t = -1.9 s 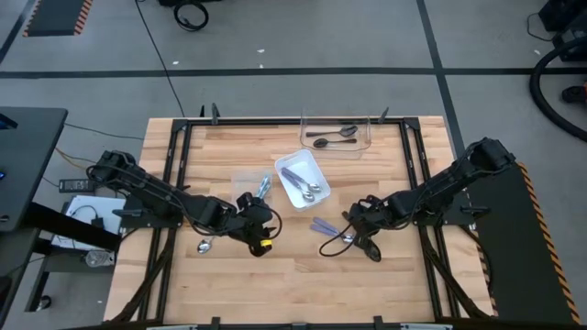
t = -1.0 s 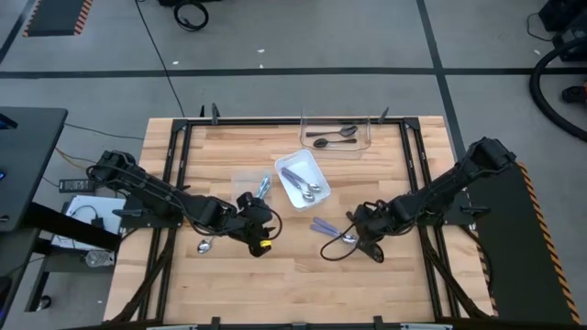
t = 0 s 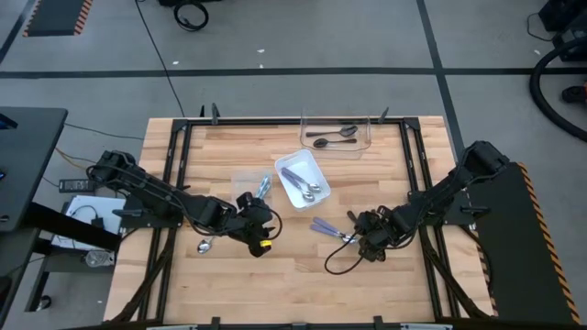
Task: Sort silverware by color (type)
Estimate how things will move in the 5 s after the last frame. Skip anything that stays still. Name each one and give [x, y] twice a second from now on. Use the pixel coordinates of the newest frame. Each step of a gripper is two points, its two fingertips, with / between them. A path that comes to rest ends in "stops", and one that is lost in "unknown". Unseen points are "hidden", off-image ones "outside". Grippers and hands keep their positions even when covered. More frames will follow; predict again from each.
black spoon: [361, 229] [360, 228] [355, 218] [357, 205] [353, 180] [342, 148] [336, 139] stops
robot's left gripper: [271, 217]/[275, 228] [270, 220]/[274, 231] [274, 226]/[279, 236] [278, 232]/[282, 243] [278, 217]/[284, 227] [281, 212]/[286, 223] [280, 215]/[286, 225] [279, 220]/[284, 230] [273, 217]/[278, 227] [258, 214]/[264, 223] [247, 223]/[252, 233]
robot's right gripper: [365, 238]/[368, 234] [364, 232]/[364, 231] [358, 222]/[359, 221] [361, 209]/[361, 209] [356, 183]/[356, 182] [334, 151]/[334, 150] [335, 131]/[336, 130] [339, 135]/[341, 132] [329, 139]/[333, 132] [321, 183]/[321, 175] [328, 214]/[327, 206]

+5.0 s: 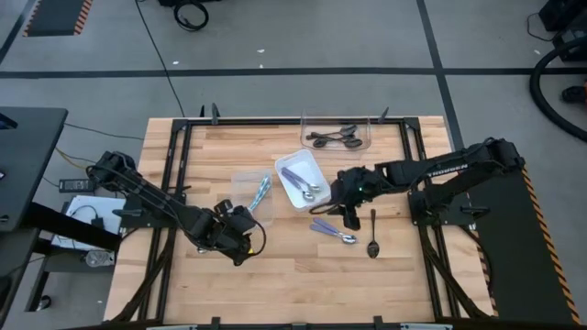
robot's left gripper: [247, 223]/[252, 233] [233, 226]/[239, 235] [232, 232]/[239, 240] [244, 233]/[251, 241] [269, 226]/[274, 237] [276, 210]/[280, 222] [284, 194]/[287, 205] [293, 203]/[296, 215] [285, 207]/[289, 217] [283, 211]/[287, 220] [281, 220]/[285, 229]
robot's right gripper: [328, 214]/[327, 206] [337, 230]/[337, 222] [339, 231]/[338, 224] [338, 232]/[336, 224] [334, 234]/[332, 226] [346, 233]/[346, 226] [369, 229]/[372, 222] [379, 229]/[382, 222] [372, 230]/[375, 223] [345, 234]/[345, 226] [337, 231]/[337, 223]

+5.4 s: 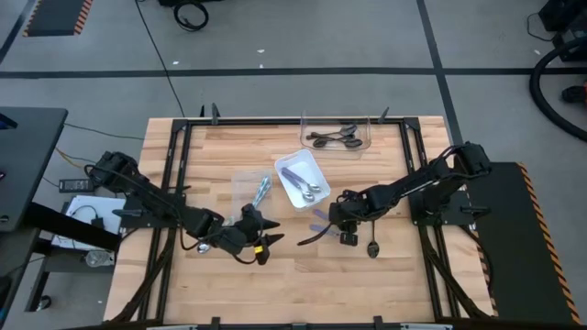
purple-handled spoon: [335, 221] [333, 223] [334, 222] [325, 215] [312, 192] [309, 181] stops
robot's left gripper: [280, 225]/[284, 235] [276, 225]/[280, 235] [275, 221]/[279, 231] [275, 217]/[280, 227] [279, 214]/[284, 223] [282, 215]/[286, 224] [281, 218]/[286, 227] [280, 219]/[285, 228] [278, 217]/[282, 227] [278, 209]/[282, 220] [278, 206]/[282, 216]
robot's right gripper: [339, 227]/[339, 222] [340, 225]/[340, 225] [340, 225]/[340, 225] [331, 218]/[331, 218] [316, 196]/[316, 196] [304, 182]/[304, 181] [306, 181]/[306, 179] [300, 185]/[302, 179] [297, 199]/[298, 192] [310, 216]/[310, 208] [337, 223]/[339, 215]

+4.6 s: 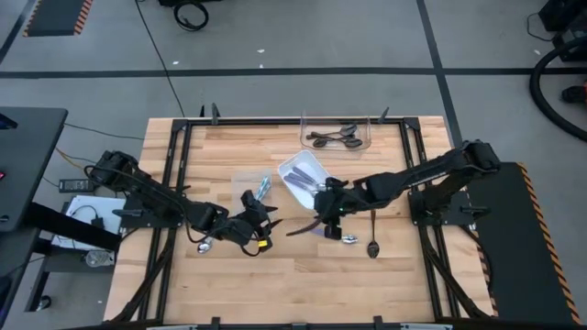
robot's left gripper: [278, 209]/[282, 220] [278, 205]/[282, 215] [278, 199]/[283, 208] [278, 201]/[283, 210] [278, 202]/[282, 211] [278, 205]/[282, 214] [277, 205]/[281, 215] [276, 206]/[281, 216] [276, 209]/[280, 219] [276, 210]/[280, 220] [279, 222]/[282, 232]
robot's right gripper: [314, 217]/[315, 209] [342, 224]/[344, 217] [358, 220]/[361, 213] [367, 222]/[371, 215] [376, 223]/[381, 218] [376, 235]/[379, 227] [381, 240]/[377, 233] [379, 239]/[372, 235] [381, 239]/[374, 237] [373, 244]/[372, 244] [370, 239]/[369, 239]

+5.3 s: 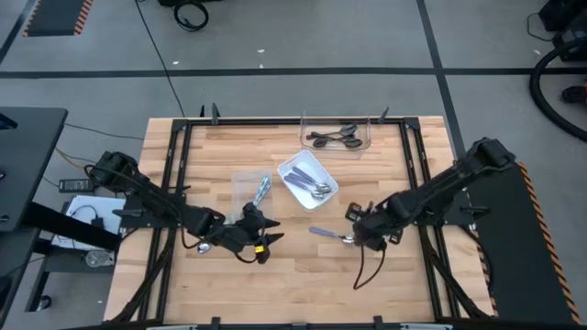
black spoon: [364, 225] [358, 189] [347, 159] [343, 151] [340, 142] [336, 139] stops
robot's left gripper: [280, 224]/[284, 234] [281, 225]/[285, 234] [281, 225]/[284, 234] [281, 224]/[284, 234] [280, 224]/[284, 234] [280, 222]/[284, 232] [280, 222]/[284, 232] [274, 221]/[278, 231] [266, 218]/[270, 227] [236, 240]/[241, 248] [220, 237]/[227, 243]
robot's right gripper: [364, 230]/[364, 230] [349, 196]/[349, 195] [334, 160]/[334, 159] [336, 132]/[337, 132] [338, 129]/[339, 129] [338, 135]/[339, 133] [337, 139]/[338, 136] [331, 141]/[333, 135] [323, 172]/[324, 166] [321, 199]/[320, 192] [316, 210]/[315, 203]

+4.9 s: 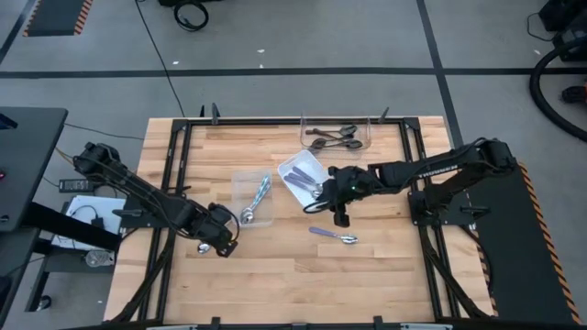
silver spoon with pale handle: [214, 234] [214, 234] [213, 235] [213, 236] [213, 238] [213, 229] [220, 209] [234, 197] [249, 193] stops
robot's left gripper: [220, 237]/[227, 243] [216, 238]/[224, 243] [206, 238]/[214, 245] [210, 241]/[214, 245] [210, 243]/[211, 243] [205, 239]/[205, 239] [217, 216]/[217, 216] [237, 204]/[237, 204] [246, 198]/[246, 198] [246, 199]/[246, 199] [241, 206]/[242, 206]
robot's right gripper: [317, 207]/[317, 201] [316, 219]/[314, 212] [316, 221]/[314, 214] [317, 227]/[315, 220] [317, 227]/[315, 220] [318, 228]/[316, 221] [319, 234]/[317, 227] [322, 239]/[320, 232] [323, 241]/[321, 234] [326, 245]/[325, 238] [331, 251]/[329, 244]

